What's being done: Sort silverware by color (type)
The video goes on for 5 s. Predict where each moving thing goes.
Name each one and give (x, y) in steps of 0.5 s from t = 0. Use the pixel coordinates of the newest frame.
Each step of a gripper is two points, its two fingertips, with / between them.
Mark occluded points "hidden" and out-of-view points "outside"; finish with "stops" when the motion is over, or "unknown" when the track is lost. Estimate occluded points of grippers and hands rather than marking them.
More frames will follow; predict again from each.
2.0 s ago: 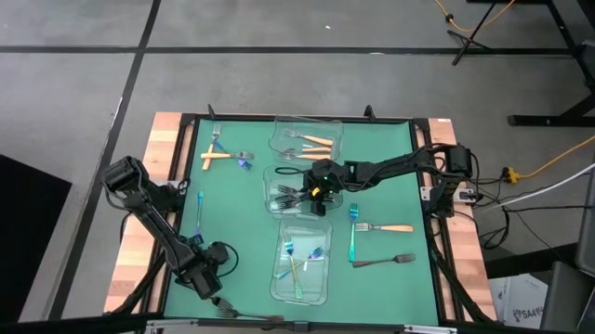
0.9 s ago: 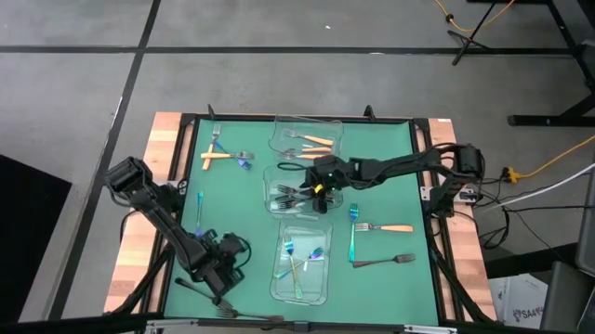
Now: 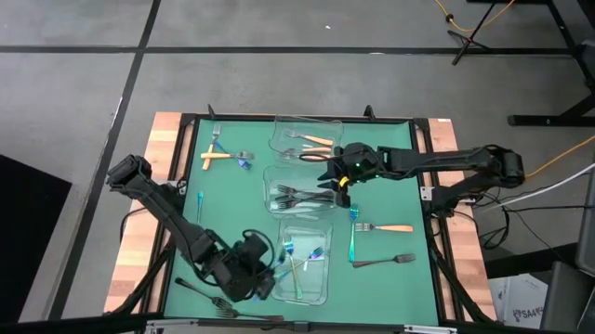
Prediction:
iridescent fork: (269, 274) (299, 264) stops
robot's left gripper: (274, 272)/(274, 272) (302, 262)/(303, 262) (307, 258)/(307, 258) (304, 261)/(304, 262) (303, 257)/(305, 258) (303, 257)/(306, 258) (306, 262)/(308, 264) (307, 258)/(308, 261) (260, 277)/(260, 281) (223, 295)/(223, 299) (232, 291)/(233, 299)
robot's right gripper: (318, 186)/(318, 181) (325, 188)/(325, 182) (325, 187)/(325, 182) (325, 188)/(325, 182) (325, 187)/(325, 182) (325, 187)/(325, 182) (330, 192)/(329, 186) (340, 212)/(340, 206) (347, 229)/(347, 223) stops

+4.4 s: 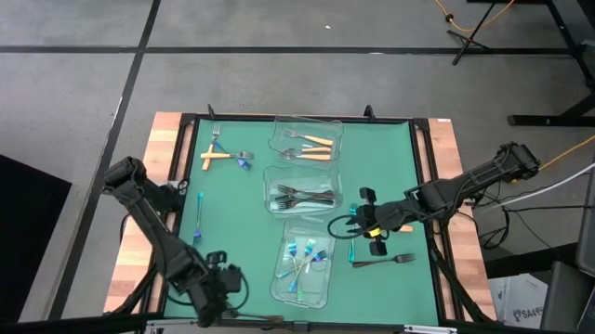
dark metal fork: (250, 316) (250, 316) (250, 316) (250, 316) (250, 316) (250, 314) (250, 311) (248, 313) (254, 314) (282, 294) (304, 259)
robot's left gripper: (227, 294)/(227, 298) (227, 294)/(228, 300) (247, 305)/(246, 315) (249, 310)/(247, 319) (246, 309)/(245, 318) (245, 309)/(245, 313) (244, 309)/(244, 310) (241, 317)/(241, 317) (245, 315)/(245, 315) (274, 294)/(274, 294) (299, 252)/(299, 253)

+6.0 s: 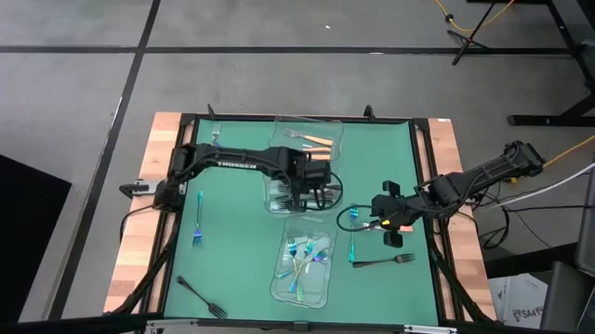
robot's left gripper: (306, 186)/(306, 186) (298, 190)/(298, 190) (295, 190)/(295, 190) (296, 188)/(296, 192) (298, 188)/(298, 192) (300, 189)/(300, 193) (296, 202)/(296, 207) (294, 217)/(293, 222) stops
robot's right gripper: (371, 223)/(371, 217) (371, 223)/(371, 217) (371, 223)/(371, 217) (371, 223)/(371, 217) (373, 221)/(373, 216) (374, 223)/(374, 218) (376, 226)/(376, 221) (379, 234)/(378, 229) (377, 229)/(377, 224) stops

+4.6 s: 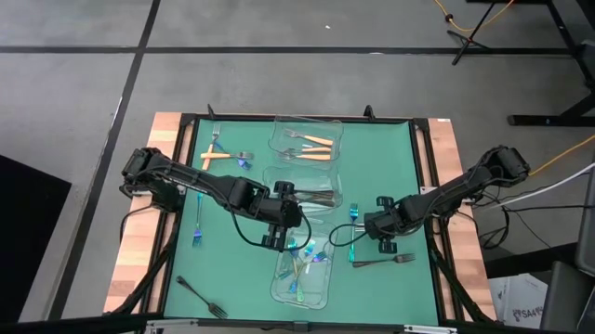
wooden-handled fork: (384, 227) (384, 227) (365, 195) (346, 163) (330, 148) (316, 144) (310, 144) (310, 147) (310, 148) stops
robot's left gripper: (294, 217)/(293, 222) (293, 218)/(292, 223) (275, 216)/(274, 221) (256, 226)/(254, 231) (256, 227)/(255, 233) (257, 225)/(256, 230) (257, 225)/(256, 230) (257, 225)/(256, 230) (257, 224)/(257, 230) (253, 218)/(253, 223) (252, 218)/(253, 223)
robot's right gripper: (376, 231)/(376, 226) (379, 227)/(379, 226) (387, 214)/(387, 214) (354, 173)/(355, 172) (310, 126)/(310, 126) (304, 132)/(304, 132) (306, 142)/(306, 141) stops

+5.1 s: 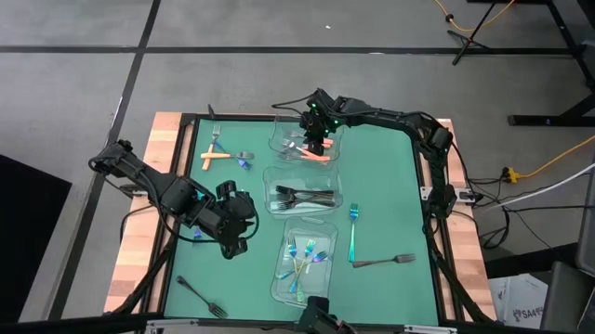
robot's left gripper: (252, 218)/(253, 223) (237, 222)/(237, 227) (217, 225)/(215, 229) (204, 219)/(201, 221) (198, 216)/(195, 219) (201, 215)/(198, 218) (200, 218)/(196, 220) (200, 219)/(196, 220) (201, 222)/(197, 223) (202, 223)/(199, 224) (211, 225)/(210, 225)
robot's right gripper: (304, 143)/(305, 137) (305, 143)/(305, 137) (299, 151)/(299, 146) (313, 167)/(312, 160) (322, 173)/(321, 166) (320, 172)/(319, 165) (320, 173)/(319, 165) (320, 173)/(319, 165) (320, 173)/(319, 165) (321, 174)/(319, 167) (339, 191)/(337, 182)

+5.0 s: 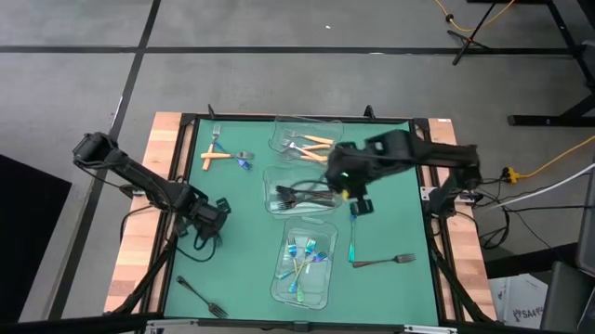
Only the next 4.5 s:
iridescent fork: (203, 224) (236, 230) (269, 232) (295, 239) (302, 256) (297, 258) stops
robot's left gripper: (211, 225)/(210, 225) (241, 237)/(241, 237) (270, 233)/(270, 234) (295, 241)/(295, 241) (305, 259)/(306, 259) (298, 258)/(298, 258) (295, 257)/(297, 258) (296, 259)/(297, 260) (295, 263)/(295, 266) (289, 252)/(289, 256)
robot's right gripper: (339, 191)/(337, 182) (362, 190)/(362, 181) (373, 194)/(374, 186) (373, 195)/(374, 187) (372, 195)/(372, 187) (371, 195)/(372, 187) (371, 195)/(372, 187) (370, 199)/(373, 192) (365, 204)/(370, 199) (358, 223)/(364, 219)

